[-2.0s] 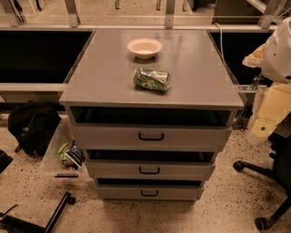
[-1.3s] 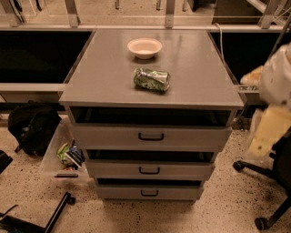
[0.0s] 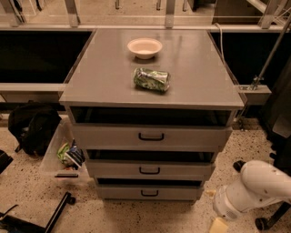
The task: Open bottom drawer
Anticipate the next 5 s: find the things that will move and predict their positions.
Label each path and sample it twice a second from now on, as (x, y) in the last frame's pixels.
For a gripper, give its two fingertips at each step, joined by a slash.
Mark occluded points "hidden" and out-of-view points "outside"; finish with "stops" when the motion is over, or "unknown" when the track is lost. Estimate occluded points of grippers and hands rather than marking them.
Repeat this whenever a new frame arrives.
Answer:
robot gripper: (205, 192)/(208, 231) (197, 191)/(196, 231) (195, 190)/(192, 231) (196, 185)/(191, 231) (200, 176)/(190, 222) (200, 176)/(190, 222) (201, 179)/(191, 222) (203, 181)/(192, 220) (198, 187)/(191, 226) (182, 198)/(179, 231) (173, 204)/(173, 231)

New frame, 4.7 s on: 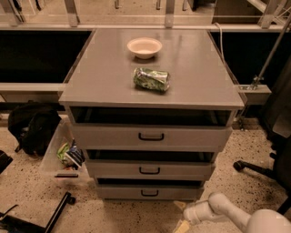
robot gripper: (174, 202)/(174, 231) (173, 205)/(173, 231) (173, 207)/(171, 231) (171, 210)/(167, 231) (169, 213)/(165, 231) (171, 209)/(165, 231) (174, 205)/(167, 231) (173, 208)/(166, 231) (178, 198)/(171, 231) (187, 184)/(176, 231) (187, 184)/(177, 231)

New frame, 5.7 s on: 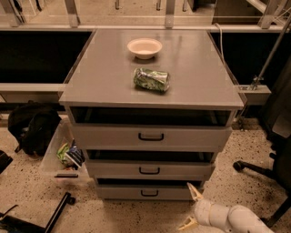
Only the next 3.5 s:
robot gripper: (187, 183)/(178, 230) (187, 186)/(181, 231) (189, 186)/(183, 231) (190, 186)/(183, 231) (188, 189)/(181, 231) (185, 191)/(178, 231) (171, 201)/(170, 231) (166, 210)/(164, 231)

